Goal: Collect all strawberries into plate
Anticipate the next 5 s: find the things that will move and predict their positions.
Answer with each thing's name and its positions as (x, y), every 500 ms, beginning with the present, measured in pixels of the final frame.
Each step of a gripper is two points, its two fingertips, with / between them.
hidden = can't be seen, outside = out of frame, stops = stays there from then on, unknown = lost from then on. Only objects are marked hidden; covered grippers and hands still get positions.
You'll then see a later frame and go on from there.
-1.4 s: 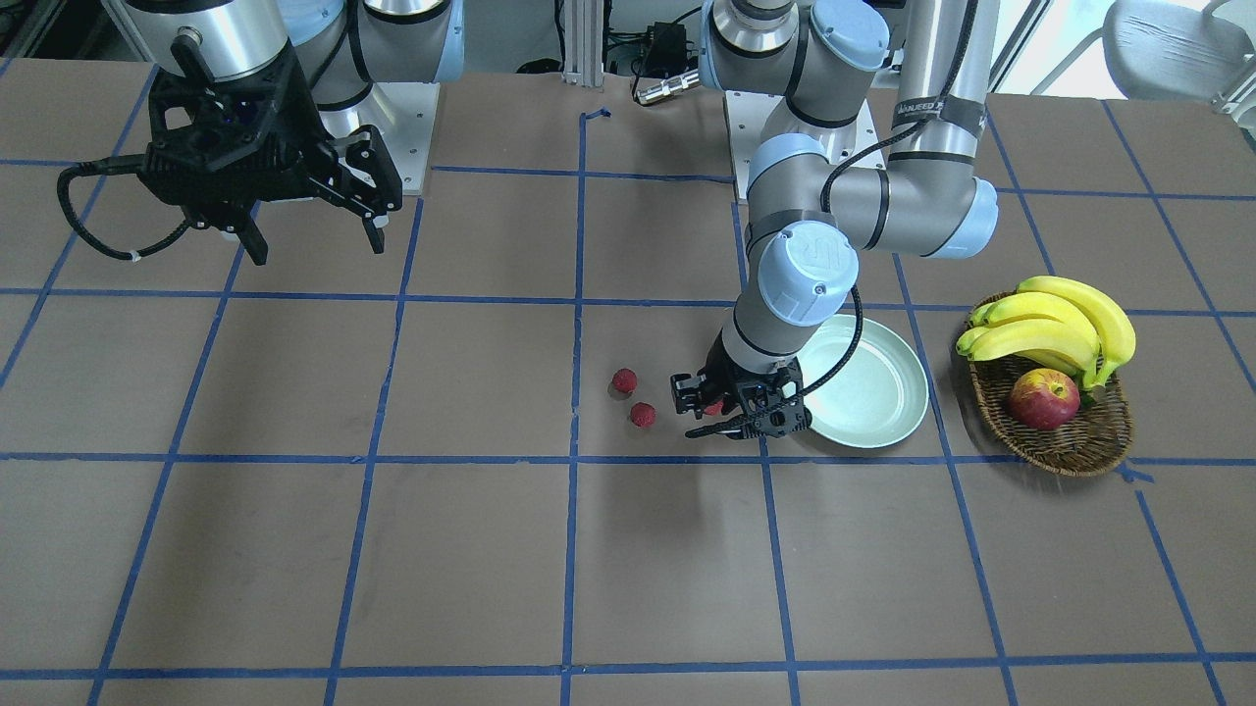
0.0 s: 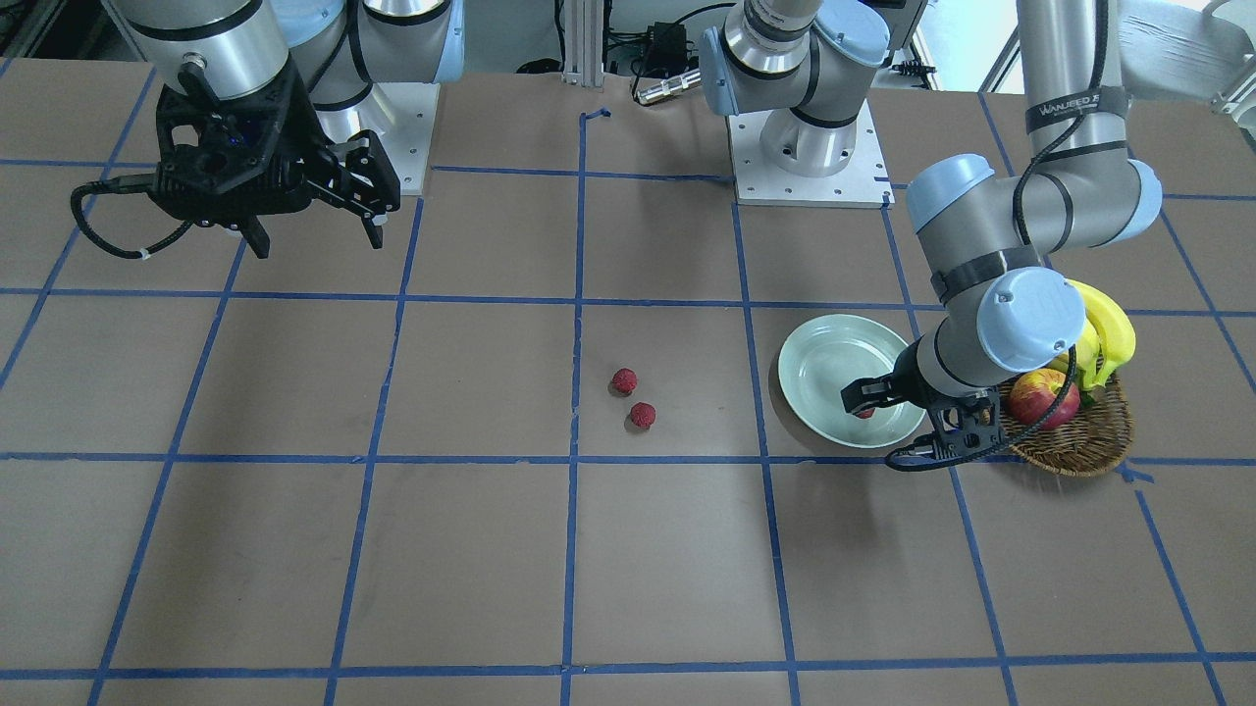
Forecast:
small red strawberry: (866, 410) (882, 408) (893, 406) (893, 406) (893, 406) (893, 406) (893, 406) hidden hidden hidden (893, 406)
robot's left gripper: (909, 397)/(856, 407) (869, 419)/(806, 434) (745, 428)/(688, 454) (684, 423)/(630, 449) (666, 417)/(625, 437) (654, 421)/(634, 430) (670, 435)/(649, 443) (792, 437)/(769, 445) (893, 395)/(869, 400) (889, 382)/(835, 396) (805, 389)/(744, 410)
robot's right gripper: (374, 242)/(270, 251) (336, 251)/(229, 255) (362, 271)/(251, 276) (387, 265)/(281, 272) (391, 254)/(288, 260) (387, 250)/(284, 256) (383, 246)/(280, 251) (381, 234)/(277, 239) (383, 221)/(280, 225) (385, 218)/(284, 222) (372, 242)/(268, 246)

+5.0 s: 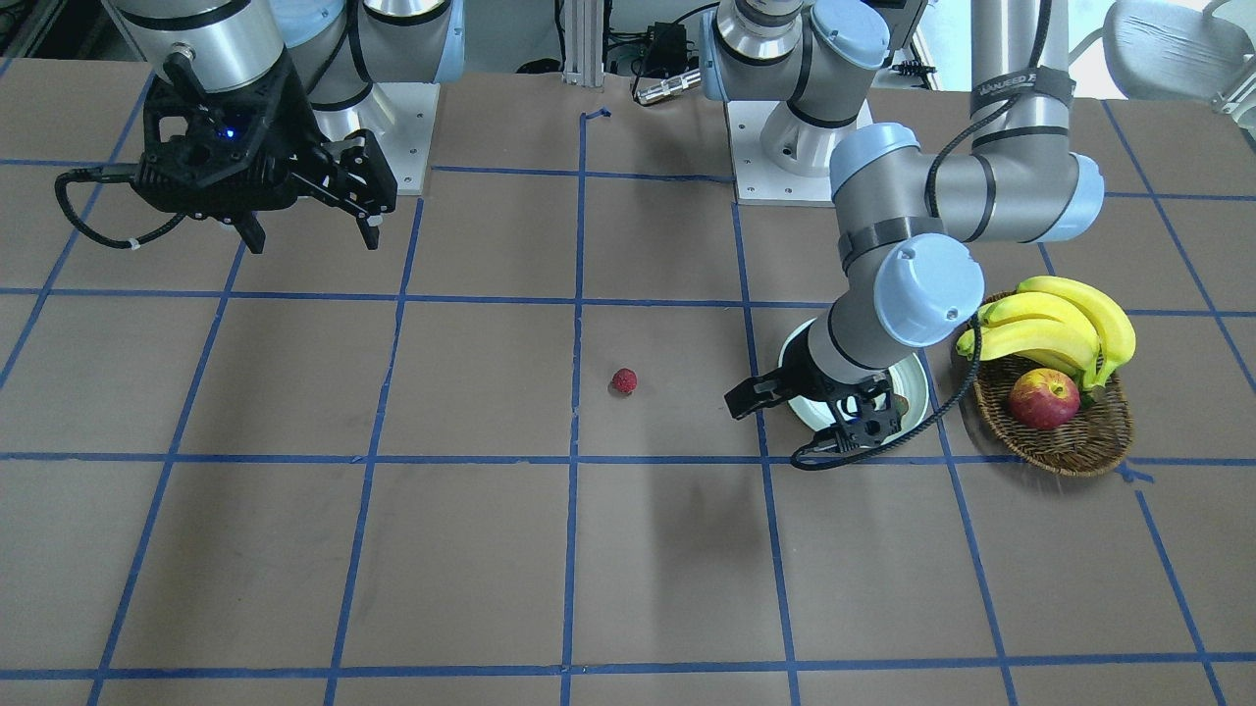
small red strawberry: (624, 380) hidden hidden hidden hidden hidden hidden hidden (838, 426) stops
robot's left gripper: (797, 390)/(736, 411) (677, 385)/(618, 410) (656, 381)/(601, 404) (637, 383)/(603, 397) (635, 394)/(616, 401) (767, 409)/(744, 416) (853, 389)/(831, 394) (884, 377)/(841, 388) (941, 364)/(863, 382) (930, 277)/(839, 288) (913, 218)/(821, 221)

